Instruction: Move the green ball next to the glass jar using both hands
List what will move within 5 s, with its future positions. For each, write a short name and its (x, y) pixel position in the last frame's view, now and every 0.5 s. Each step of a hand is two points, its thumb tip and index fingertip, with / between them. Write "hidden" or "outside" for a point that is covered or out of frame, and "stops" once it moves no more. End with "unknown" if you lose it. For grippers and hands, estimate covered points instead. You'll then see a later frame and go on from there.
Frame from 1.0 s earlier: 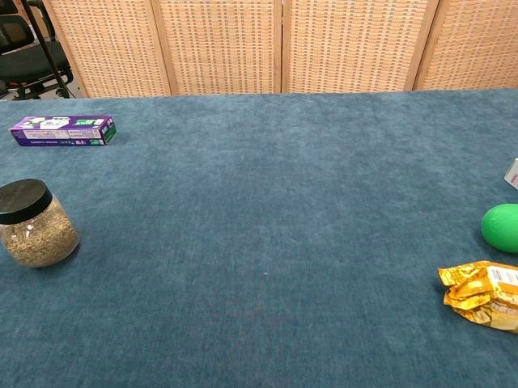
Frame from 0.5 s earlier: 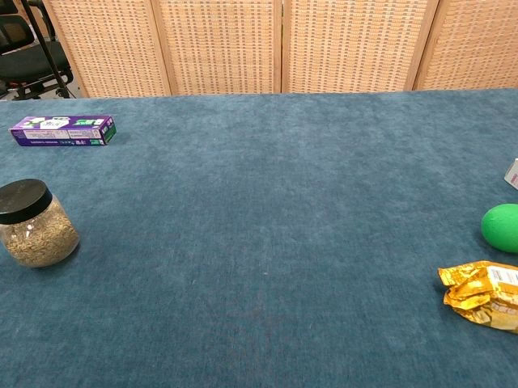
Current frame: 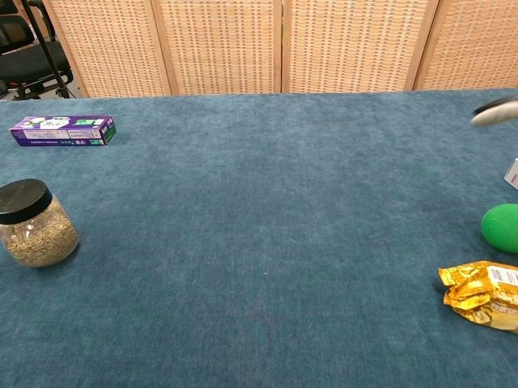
green ball: (507, 228) (508, 229) (499, 221) (427, 210) (287, 219) (238, 255) (261, 235) (280, 235) (285, 243) stops
left robot hand: outside outside outside outside outside outside outside outside outside (123, 242)/(206, 124) (228, 270)/(307, 181)
right robot hand: (516, 214)/(473, 122) (516, 251)/(459, 171) (504, 247)/(459, 199) (427, 242)/(396, 197) (287, 255)/(256, 207) (236, 291)/(214, 245) (252, 275)/(204, 218) (367, 172)/(296, 66) outside outside outside

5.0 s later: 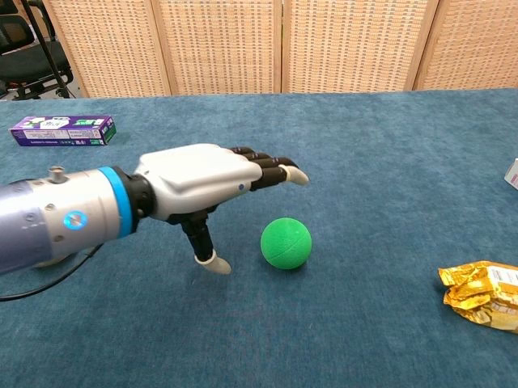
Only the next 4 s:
green ball: (286, 243) (286, 243) (280, 237) (171, 202) (127, 219) (111, 233) (106, 236) stops
left robot hand: (228, 270)/(307, 181) (261, 272)/(316, 206) (265, 263)/(299, 218) (157, 227)/(190, 185) (111, 243)/(146, 202) (94, 257)/(133, 217) (85, 264)/(133, 217) (79, 262)/(142, 196) (74, 254)/(145, 175)

